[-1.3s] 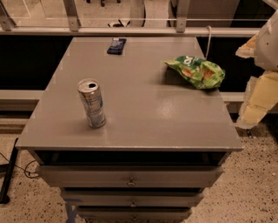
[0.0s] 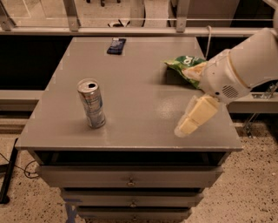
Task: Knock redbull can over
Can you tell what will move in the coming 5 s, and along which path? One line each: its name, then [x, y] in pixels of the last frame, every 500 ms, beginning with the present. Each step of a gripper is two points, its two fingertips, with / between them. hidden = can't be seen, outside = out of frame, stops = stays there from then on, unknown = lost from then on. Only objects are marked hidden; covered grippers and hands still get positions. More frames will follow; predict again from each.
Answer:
silver and blue Red Bull can: [92, 104] [92, 104] [92, 104] [92, 104] [92, 104] [93, 103] [94, 102] [101, 82] [105, 63] [117, 80] [133, 102]
robot gripper: [179, 133]/[184, 72] [152, 132]/[161, 77] [126, 132]/[138, 82] [109, 128]/[124, 79] [91, 129]/[110, 80] [82, 123]/[97, 88] [85, 110]/[92, 92] [93, 91]/[99, 74] [98, 74]/[103, 57] [114, 92]/[114, 74] [135, 115]/[132, 98]

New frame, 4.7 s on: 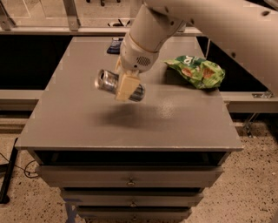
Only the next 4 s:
silver and blue Red Bull can: [120, 85] [138, 102] [154, 104] [160, 98] [163, 97] [165, 99] [167, 100] [164, 97] [166, 100]
robot gripper: [119, 98]/[117, 80] [141, 116]/[136, 98] [157, 116]/[151, 99] [163, 111]/[157, 94] [166, 112]/[159, 89] [169, 117]/[158, 83] [172, 122]/[158, 78] [185, 117]/[175, 64] [208, 111]/[197, 57]

